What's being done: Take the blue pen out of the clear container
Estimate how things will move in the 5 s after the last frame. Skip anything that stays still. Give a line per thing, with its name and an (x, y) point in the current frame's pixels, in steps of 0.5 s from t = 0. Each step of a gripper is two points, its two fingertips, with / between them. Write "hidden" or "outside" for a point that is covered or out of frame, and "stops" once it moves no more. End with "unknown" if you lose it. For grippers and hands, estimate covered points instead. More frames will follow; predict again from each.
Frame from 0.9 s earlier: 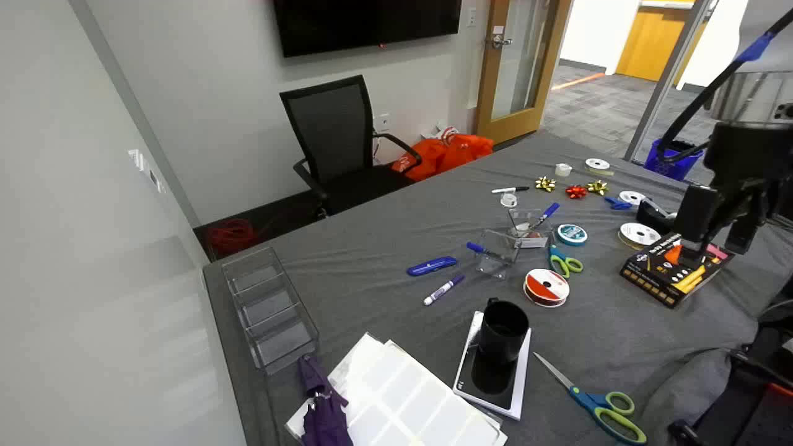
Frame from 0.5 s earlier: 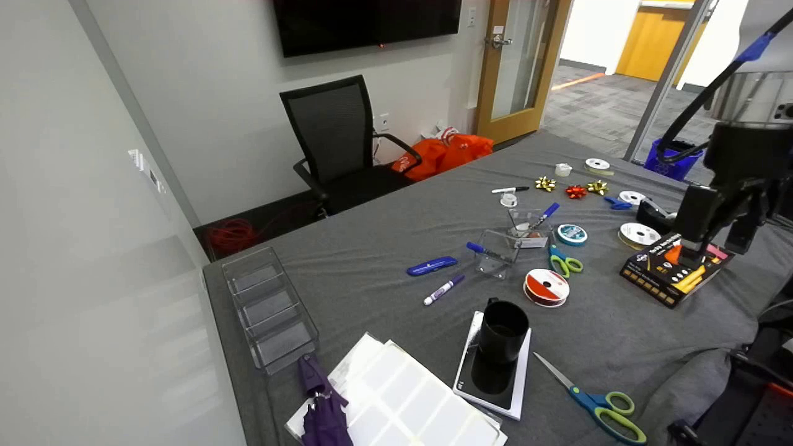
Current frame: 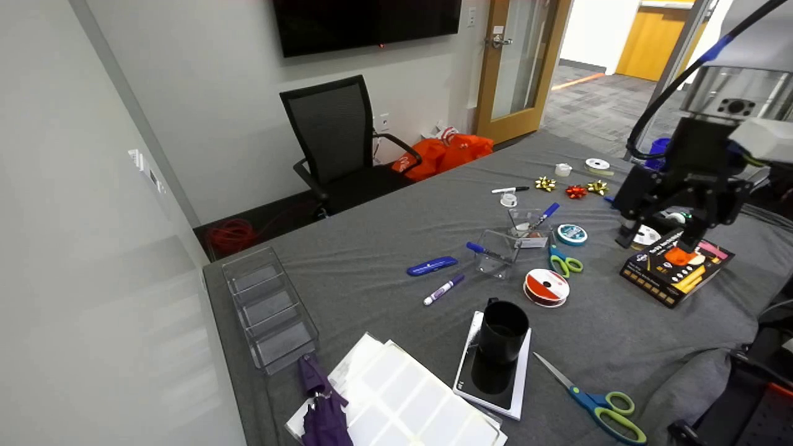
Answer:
gripper: (681, 245)/(626, 241) (605, 229)/(555, 210) (574, 223)/(531, 201) (564, 225)/(524, 200) (528, 229)/(500, 204) (506, 234)/(480, 212) (504, 234)/(479, 212) (498, 245)/(477, 222) (490, 251)/(477, 236) (492, 254)/(479, 237) (494, 257)/(490, 252)

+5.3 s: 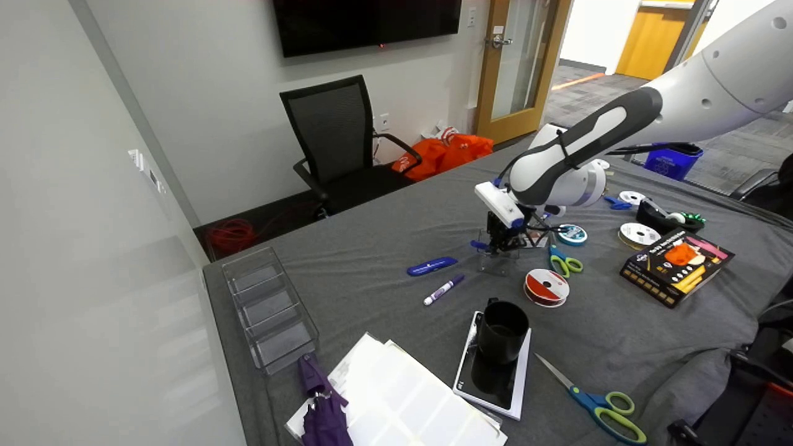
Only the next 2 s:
blue-capped pen: (493, 250) (485, 235) (503, 223) (542, 261) (581, 298)
gripper: (494, 255)/(491, 251) (485, 241)/(481, 237) (504, 237)/(499, 234) (558, 277)/(551, 274) (598, 298)/(590, 296)

